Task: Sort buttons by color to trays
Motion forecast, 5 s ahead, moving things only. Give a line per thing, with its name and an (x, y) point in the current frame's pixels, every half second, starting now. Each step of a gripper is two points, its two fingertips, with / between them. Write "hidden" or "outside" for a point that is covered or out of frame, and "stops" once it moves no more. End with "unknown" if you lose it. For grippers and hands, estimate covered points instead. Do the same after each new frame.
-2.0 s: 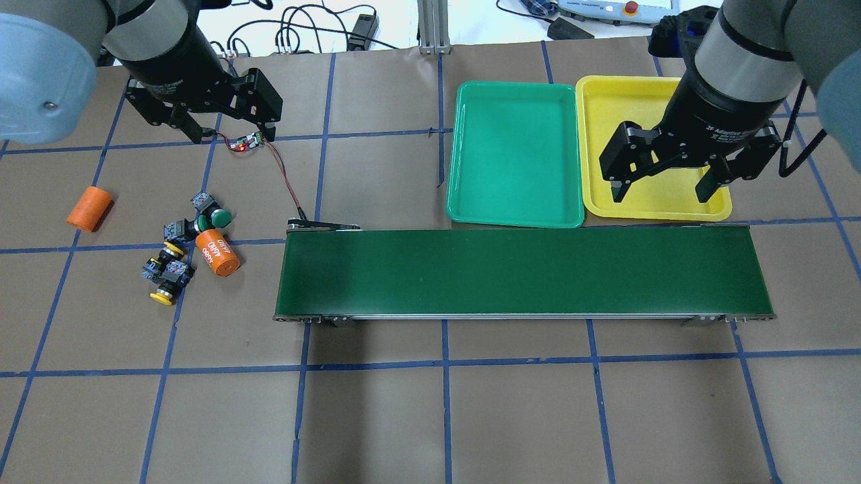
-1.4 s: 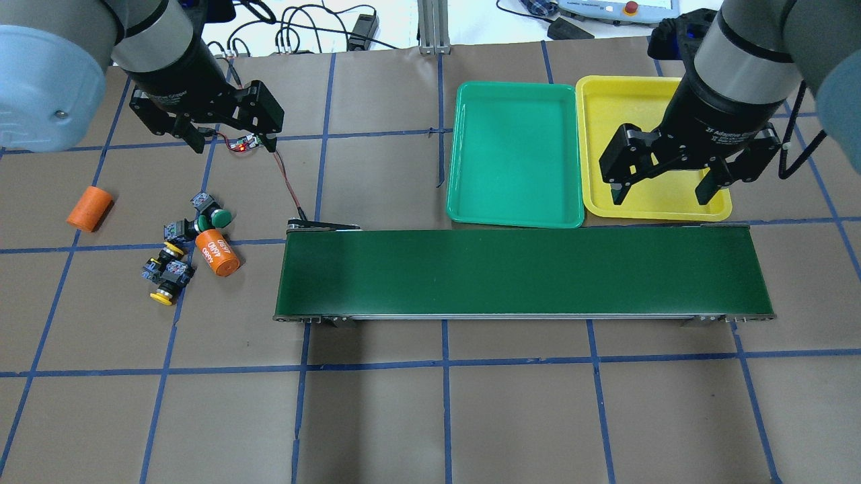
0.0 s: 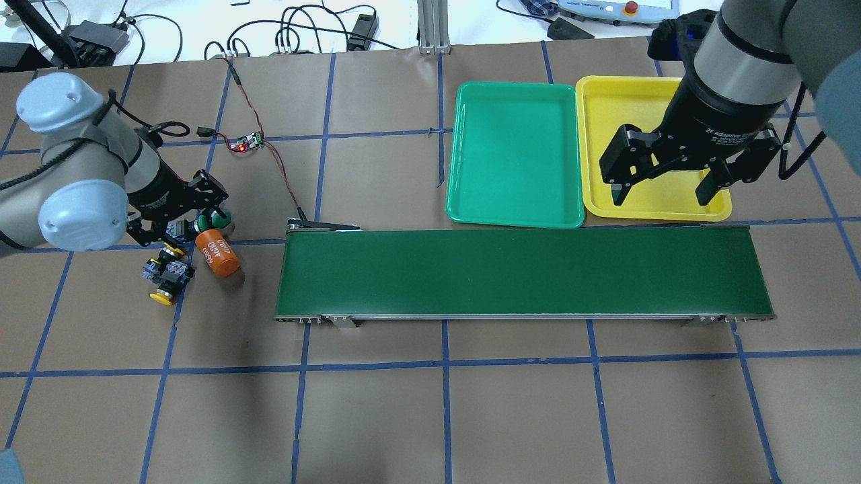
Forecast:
orange cylinder marked 4680: (217, 253) (217, 253) (234, 255) (265, 258) (295, 261) (319, 265) (320, 269) (322, 274) (336, 275) (345, 276) (358, 275)
robot's left gripper: (175, 240)/(221, 213) (195, 264)/(234, 236) (205, 254)/(231, 236) (198, 241)/(220, 224) (262, 261)/(278, 238) (307, 279)/(315, 255) (299, 285)/(305, 255) (272, 278)/(289, 231) (167, 248)/(210, 209) (58, 225)/(113, 201) (30, 211)/(80, 202)

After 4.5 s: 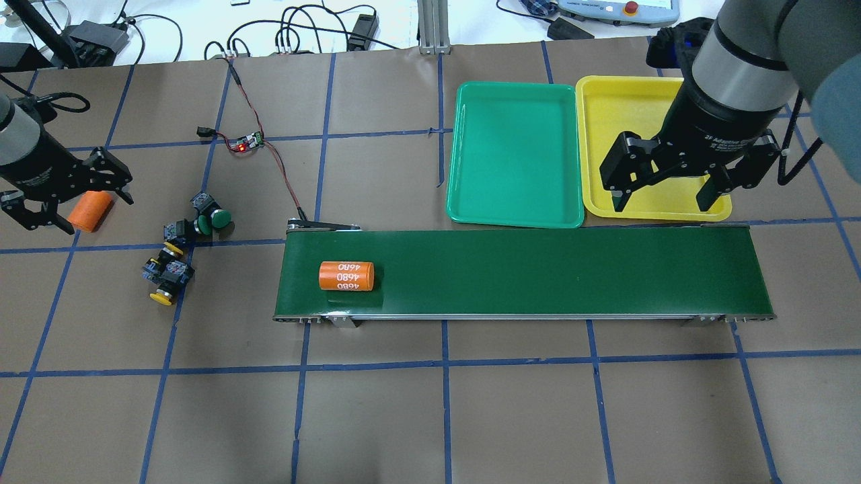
orange cylinder marked 4680: (346, 276) (359, 275) (374, 274) (388, 274) (402, 274) (416, 274) (429, 274) (441, 274) (452, 274) (469, 274) (483, 274)
plain orange cylinder: (90, 208) (90, 208) (90, 208) (91, 208) (91, 207) (114, 200) (182, 182) (241, 208) (294, 243) (311, 264) (326, 269)
robot's left gripper: (56, 224)/(111, 201) (30, 210)/(80, 202) (38, 195)/(77, 205) (63, 200)/(94, 215) (84, 206)/(103, 215) (99, 198)/(117, 203) (170, 173)/(185, 183) (256, 212)/(264, 232) (300, 236)/(304, 261) (314, 254)/(314, 279) (329, 262)/(328, 289)

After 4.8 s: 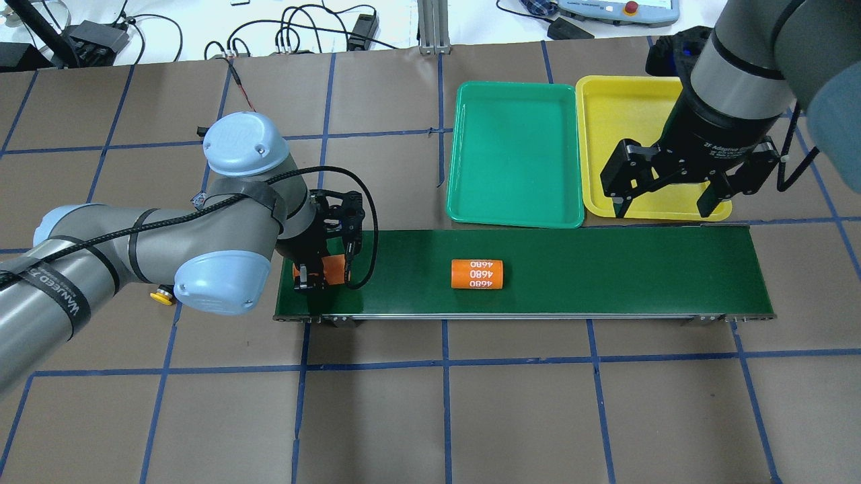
orange cylinder marked 4680: (478, 274) (491, 274) (503, 274) (517, 274) (530, 274) (543, 274) (556, 274) (569, 274) (582, 273) (595, 273) (608, 273)
plain orange cylinder: (319, 270) (337, 267) (349, 266) (361, 268) (374, 268) (387, 269) (400, 269) (413, 269) (425, 269) (438, 269) (450, 269)
green push button: (211, 210) (211, 210) (211, 210) (211, 210) (211, 210) (211, 210) (213, 210) (230, 216) (260, 226) (295, 241) (335, 263)
robot's left gripper: (324, 261)/(323, 286) (327, 235)/(330, 278) (254, 177)/(271, 220) (203, 175)/(241, 193) (187, 199)/(227, 204) (192, 197)/(225, 211) (198, 207)/(230, 220) (202, 201)/(230, 212) (219, 202)/(255, 205) (280, 253)/(320, 239) (317, 274)/(359, 257)

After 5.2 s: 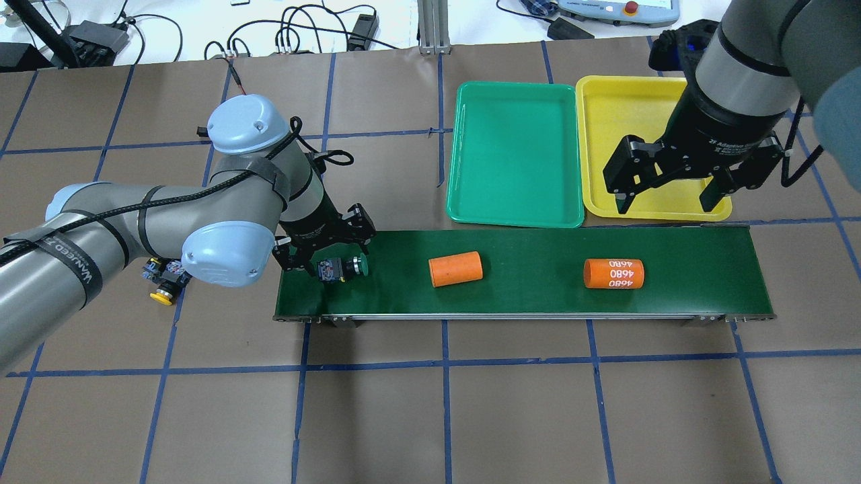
orange cylinder marked 4680: (613, 273) (627, 273) (639, 273) (651, 273) (663, 273) (677, 273) (691, 273) (705, 273) (718, 273) (732, 273) (746, 273)
plain orange cylinder: (456, 269) (468, 269) (480, 269) (491, 268) (503, 268) (516, 268) (529, 268) (542, 268) (555, 268) (568, 268) (581, 268)
green push button: (343, 269) (354, 267) (365, 267) (377, 267) (389, 267) (402, 267) (415, 267) (428, 266) (441, 266) (453, 266) (465, 266)
green push button: hidden hidden hidden hidden (187, 230) (187, 230) (187, 230) (187, 230) (187, 230) (190, 222) (219, 221)
robot's left gripper: (318, 270)/(363, 252) (295, 237)/(344, 216) (213, 203)/(259, 180) (170, 224)/(214, 203) (166, 229)/(209, 211) (166, 235)/(209, 221) (160, 234)/(204, 224) (158, 232)/(202, 221) (164, 238)/(207, 228) (167, 233)/(203, 224) (200, 226)/(240, 210)
robot's right gripper: (623, 207)/(700, 205) (623, 206)/(699, 205) (623, 207)/(699, 206) (636, 198)/(714, 194) (632, 179)/(708, 176) (627, 174)/(703, 182) (625, 172)/(700, 186) (621, 173)/(693, 191) (608, 176)/(671, 210) (589, 177)/(638, 223) (570, 192)/(613, 236)

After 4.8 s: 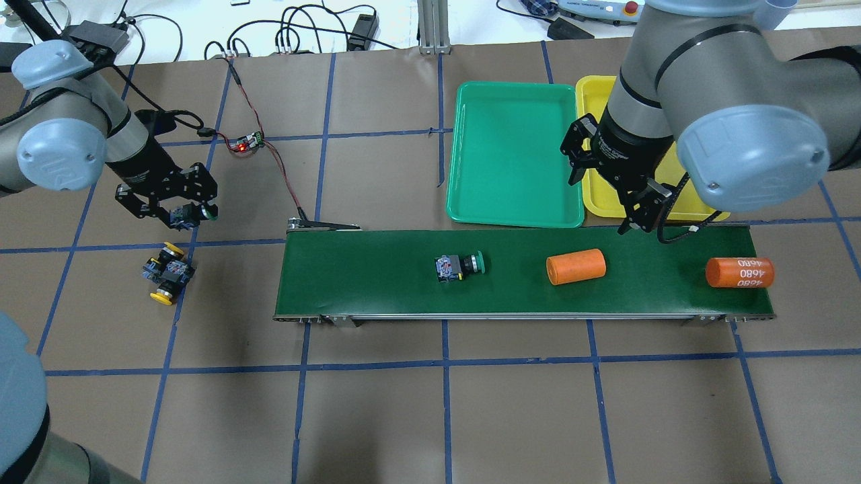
orange cylinder marked 4680: (740, 273) (755, 272) (771, 272) hidden hidden hidden hidden (829, 294) stops
plain orange cylinder: (576, 268) (589, 268) (602, 268) (615, 267) (628, 267) (641, 266) (653, 266) (666, 266) (677, 265) (689, 265) (702, 265)
green push button: (460, 266) (473, 266) (485, 266) (497, 266) (508, 266) (520, 266) (520, 236) (518, 203) (523, 181) (528, 171) (530, 171)
green push button: (192, 214) (258, 232) (325, 249) (350, 256) (361, 257) (372, 259) (384, 259) (396, 259) (407, 259) (418, 259) (430, 259)
robot's left gripper: (176, 224)/(214, 214) (244, 234)/(282, 209) (323, 267)/(346, 234) (349, 278)/(360, 242) (342, 271)/(359, 226) (242, 249)/(280, 211) (126, 249)/(172, 216) (88, 259)/(127, 222) (114, 270)/(146, 231) (142, 264)/(173, 227) (143, 270)/(176, 234)
robot's right gripper: (578, 184)/(623, 228) (551, 202)/(589, 247) (512, 211)/(544, 254) (499, 223)/(529, 263) (496, 234)/(524, 274) (497, 244)/(524, 282) (510, 243)/(522, 261) (509, 201)/(521, 220) (508, 171)/(520, 188) (520, 168)/(531, 184) (518, 165)/(529, 182)

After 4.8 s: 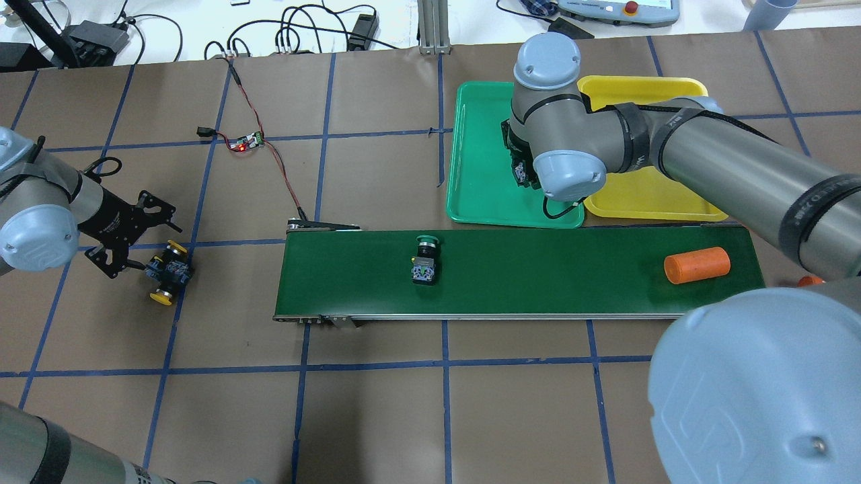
plain orange cylinder: (697, 265) (710, 265) (722, 265) (734, 265) (743, 265) (754, 265) (773, 259) (791, 249) stops
green push button: (425, 259) (437, 259) (448, 259) (458, 259) (468, 259) (478, 259) (492, 259) (503, 259) (515, 259) (528, 259) (530, 254)
yellow push button: (165, 259) (166, 259) (167, 259) (162, 254) (154, 235) (166, 206) (251, 228) (311, 247) (333, 262) (347, 260) (359, 259)
robot's left gripper: (146, 266)/(178, 230) (138, 269)/(173, 234) (140, 271)/(175, 236) (153, 273)/(185, 242) (123, 234)/(161, 213) (157, 208)/(202, 202) (242, 224)/(284, 229) (293, 246)/(335, 249) (311, 257)/(358, 260) (290, 233)/(342, 237) (189, 221)/(239, 227)
robot's right gripper: (519, 165)/(530, 182) (513, 159)/(529, 184) (505, 143)/(540, 174) (502, 149)/(553, 167) (522, 171)/(583, 179) (523, 193)/(583, 192) (516, 201)/(574, 200) (506, 213)/(559, 212) (495, 231)/(547, 233) (500, 249)/(548, 253) (518, 253)/(538, 255)

